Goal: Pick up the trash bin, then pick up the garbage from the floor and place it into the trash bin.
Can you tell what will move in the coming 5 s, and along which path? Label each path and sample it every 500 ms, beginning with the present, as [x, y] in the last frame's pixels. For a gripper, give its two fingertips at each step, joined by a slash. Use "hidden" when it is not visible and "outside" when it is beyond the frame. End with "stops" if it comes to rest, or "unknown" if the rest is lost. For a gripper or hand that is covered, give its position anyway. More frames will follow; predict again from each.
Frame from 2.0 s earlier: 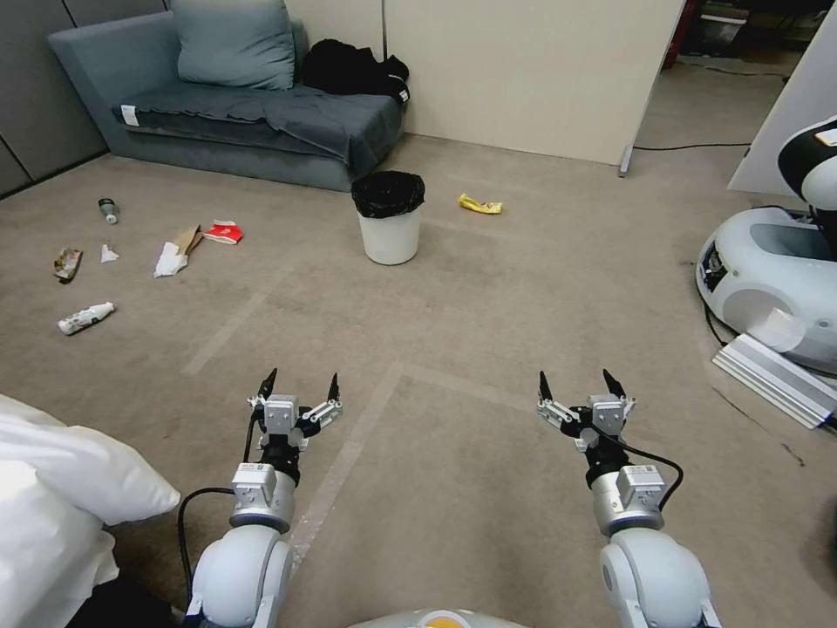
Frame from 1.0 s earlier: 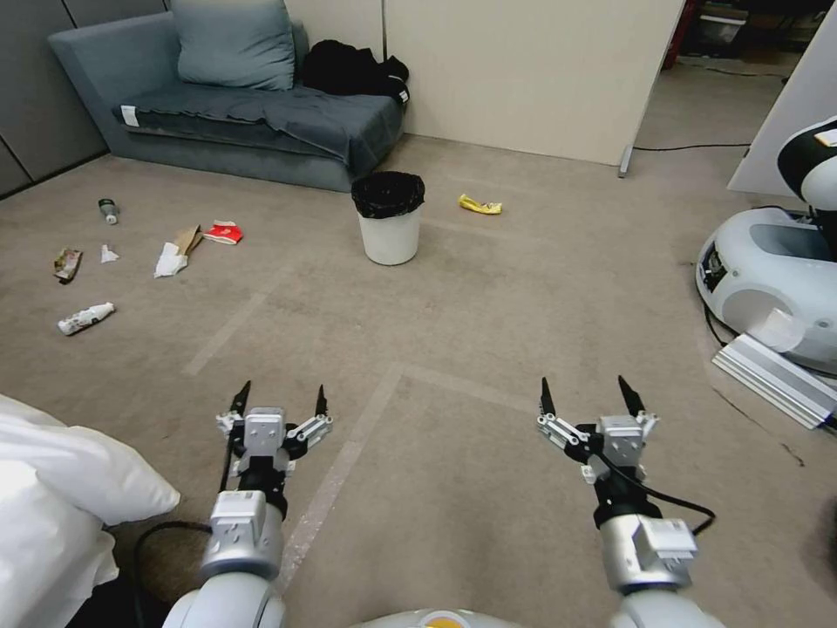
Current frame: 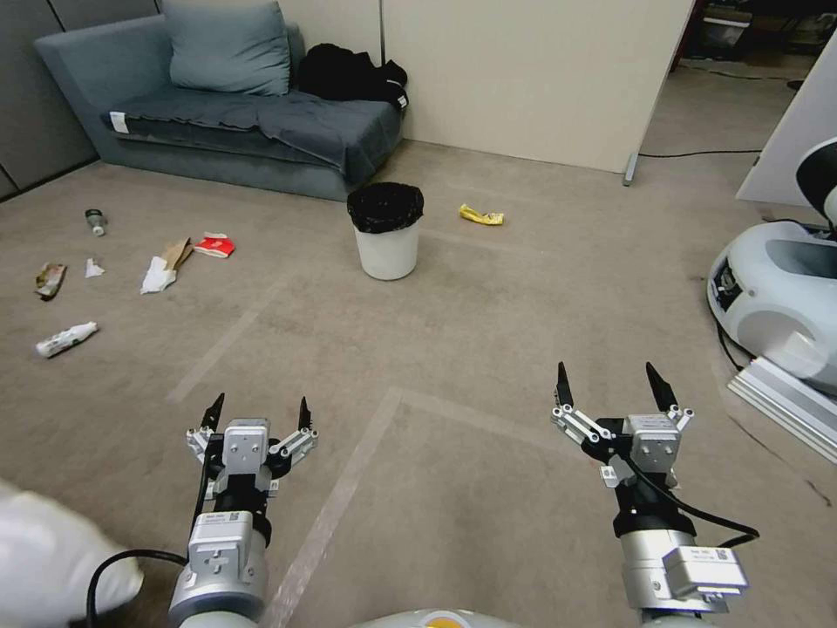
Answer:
white trash bin with black liner: [386, 230] [382, 254] [379, 285] [376, 319] [369, 361] [362, 406] [357, 441] stops
yellow snack wrapper: [481, 216] [485, 235] [491, 257] [497, 283] [504, 312] [510, 342] [514, 366] stops
red and white paper pouch: [214, 245] [199, 269] [180, 296] [161, 328] [136, 365] [109, 405] [89, 435] stops
brown paper bag: [175, 255] [156, 281] [133, 311] [106, 345] [74, 386] [42, 430] [17, 464] stops
robot's left gripper: [223, 398]/[303, 399] [225, 397]/[305, 398] [227, 398]/[307, 399] [228, 400]/[308, 402] [227, 399]/[307, 401] [227, 399]/[307, 401] [228, 399]/[308, 401] [254, 431]/[326, 425] [257, 428]/[321, 420] [270, 443]/[326, 431] [289, 444]/[324, 436]
robot's right gripper: [647, 366]/[562, 366] [642, 367]/[559, 368] [639, 367]/[557, 368] [639, 368]/[557, 368] [635, 369]/[554, 369] [634, 369]/[553, 370] [631, 364]/[549, 367] [634, 364]/[552, 366] [620, 365]/[541, 369] [608, 369]/[531, 375] [610, 370]/[532, 376]

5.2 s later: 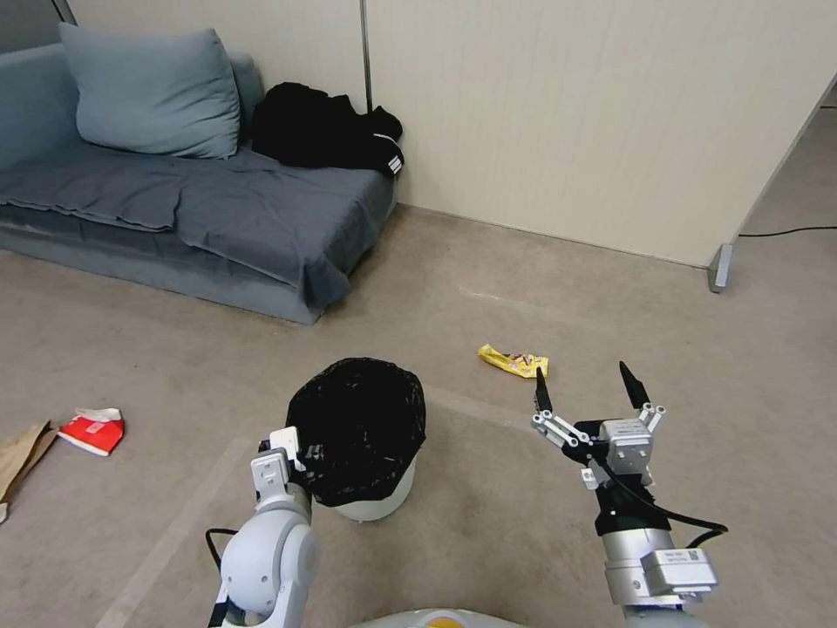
yellow snack wrapper: [514, 364] [514, 364] [514, 364] [514, 364] [515, 372] [518, 389] [521, 404] [525, 420] stops
red and white paper pouch: [92, 432] [92, 432] [92, 432] [90, 433] [84, 443] [71, 465] [57, 486] [41, 509] [38, 515] stops
brown paper bag: [20, 461] [20, 461] [20, 461] [19, 462] [13, 471] [6, 485] [1, 498] hidden hidden hidden hidden
robot's left gripper: [293, 448]/[314, 442] [301, 451]/[304, 450] [281, 430]/[283, 430] [272, 425]/[274, 424] [281, 428]/[283, 428] [284, 429]/[286, 428] [288, 426]/[291, 426] [289, 425]/[291, 424] [279, 424]/[281, 423] [282, 428]/[284, 428] [286, 431]/[288, 431]
robot's right gripper: [620, 366]/[540, 372] [622, 362]/[541, 369] [623, 350]/[541, 358] [614, 360]/[534, 366] [616, 359]/[538, 363] [615, 359]/[538, 363] [616, 360]/[538, 364] [615, 358]/[536, 364] [581, 347]/[516, 368] [550, 374]/[515, 414] [564, 415]/[544, 458]

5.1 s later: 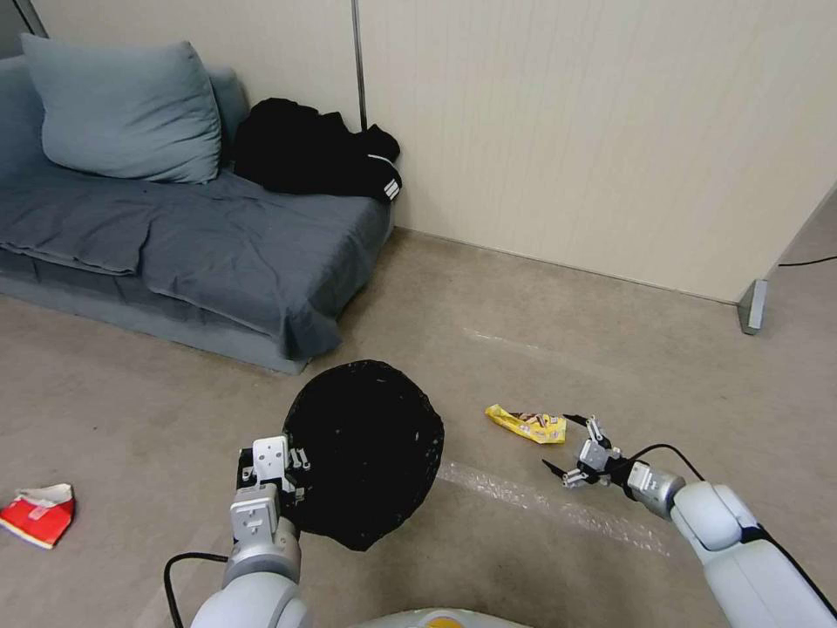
white trash bin with black liner: [362, 454] [363, 463] [365, 472] [366, 476] [368, 479] [369, 479] [371, 480] [374, 479] [377, 478] [379, 478] [385, 474]
yellow snack wrapper: [527, 425] [527, 425] [527, 425] [527, 423] [527, 421] [524, 417] [522, 427] [506, 382] [490, 338] [475, 293] [395, 411]
robot's left gripper: [287, 432]/[289, 431] [287, 437]/[289, 436] [287, 447]/[289, 446] [288, 450]/[290, 450] [290, 451]/[292, 451] [291, 451]/[293, 451] [294, 452]/[296, 451] [297, 450]/[299, 450] [295, 446]/[297, 446] [303, 448]/[305, 448] [311, 445]/[313, 445]
robot's right gripper: [564, 419]/[544, 463] [559, 422]/[537, 462] [551, 422]/[528, 458] [556, 416]/[531, 449] [555, 410]/[534, 436] [540, 425]/[532, 435] [534, 444]/[533, 444] [532, 430]/[532, 430] [532, 357]/[532, 357] [484, 341]/[484, 341] [401, 456]/[401, 456]

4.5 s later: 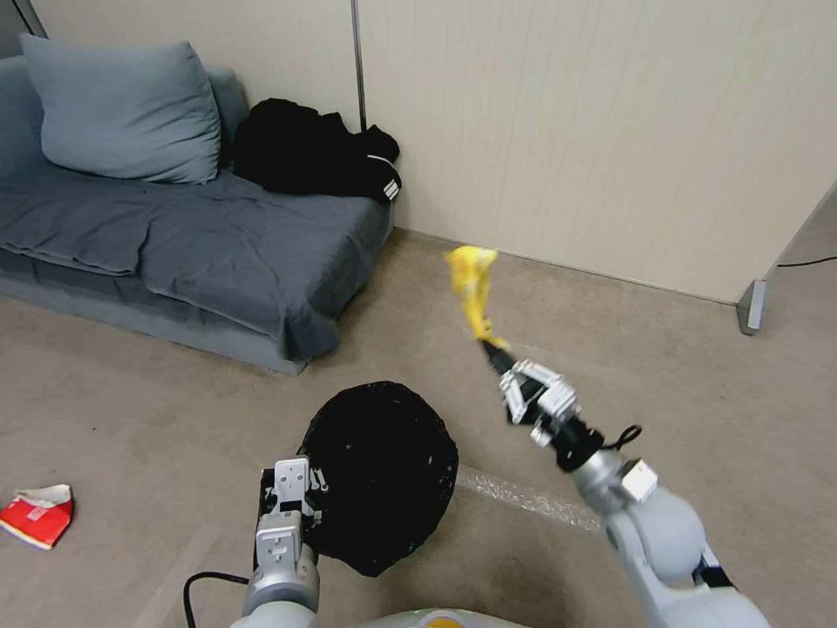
white trash bin with black liner: [379, 478] [385, 474] [388, 472] [388, 470] [383, 465] [380, 462] [377, 459] [374, 460] stops
yellow snack wrapper: [475, 293] [395, 411] [378, 467] [376, 499] [372, 495] [371, 492] [370, 489] [367, 490] stops
red and white paper pouch: [38, 515] [38, 515] [38, 515] [38, 515] [47, 509] [90, 476] [134, 442] [217, 399] [310, 353] [391, 344] [465, 337]
brown paper bag: hidden hidden hidden hidden hidden hidden [69, 455] [155, 407] [262, 347] [347, 329] [424, 314]
robot's left gripper: [303, 448]/[305, 448] [311, 445]/[313, 445] [315, 442]/[317, 442] [314, 439]/[316, 439] [307, 437]/[309, 436] [305, 432]/[307, 432] [301, 430]/[303, 430] [298, 435]/[300, 435] stops
robot's right gripper: [484, 341]/[484, 341] [401, 456]/[401, 456] [390, 476]/[389, 477] [405, 450]/[383, 485] [536, 321]/[465, 356] [566, 373]/[500, 389] [552, 374]/[489, 392] [547, 367]/[484, 388] stops

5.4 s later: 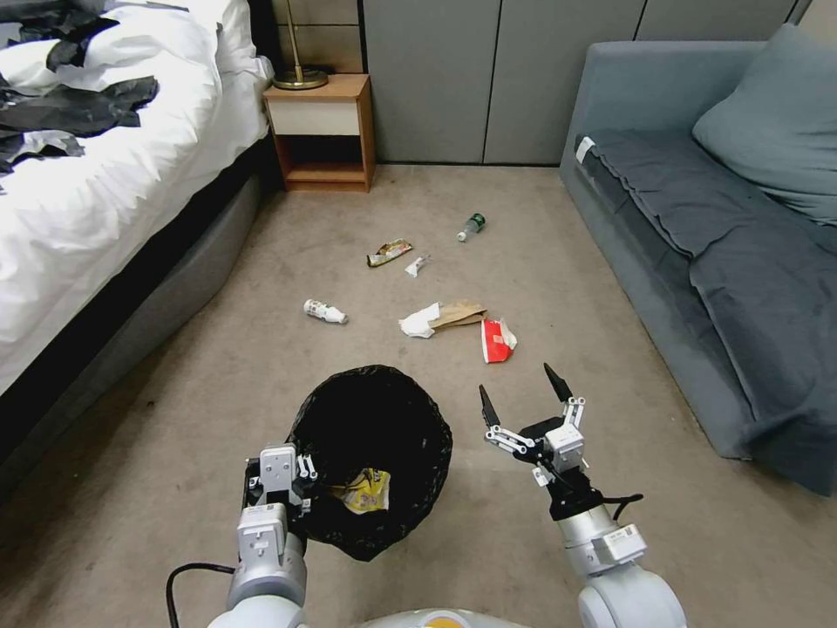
red and white paper pouch: [497, 340] [500, 359] [503, 378] [511, 422] [520, 476] [522, 483] [522, 483] [522, 484] [521, 485] [519, 485] [520, 476]
brown paper bag: [456, 315] [457, 331] [457, 347] [459, 385] [463, 432] stops
robot's right gripper: [545, 367]/[483, 388] [554, 367]/[491, 386] [556, 365]/[493, 384] [554, 368]/[491, 386] [551, 367]/[489, 387] [561, 387]/[502, 400] [559, 436]/[507, 445] [551, 460]/[506, 470] [546, 475]/[514, 483] [531, 472]/[526, 473] [532, 468]/[531, 468]

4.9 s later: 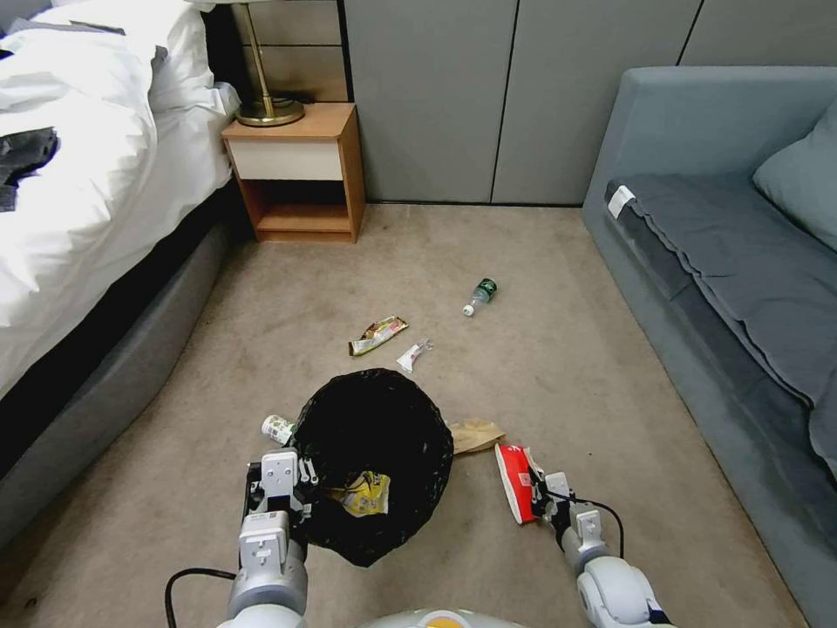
red and white paper pouch: [518, 483] [509, 434] [427, 371] [349, 467] [353, 473] [367, 457] [370, 452] [360, 451] stops
robot's right gripper: [531, 469]/[531, 469] [536, 405]/[535, 405] [426, 365]/[426, 365] [365, 446]/[365, 447] [366, 456]/[366, 456] [387, 430]/[387, 430] [396, 425]/[386, 439] [412, 410]/[377, 459] [454, 350]/[394, 402] [551, 304]/[476, 332] [565, 347]/[499, 358]

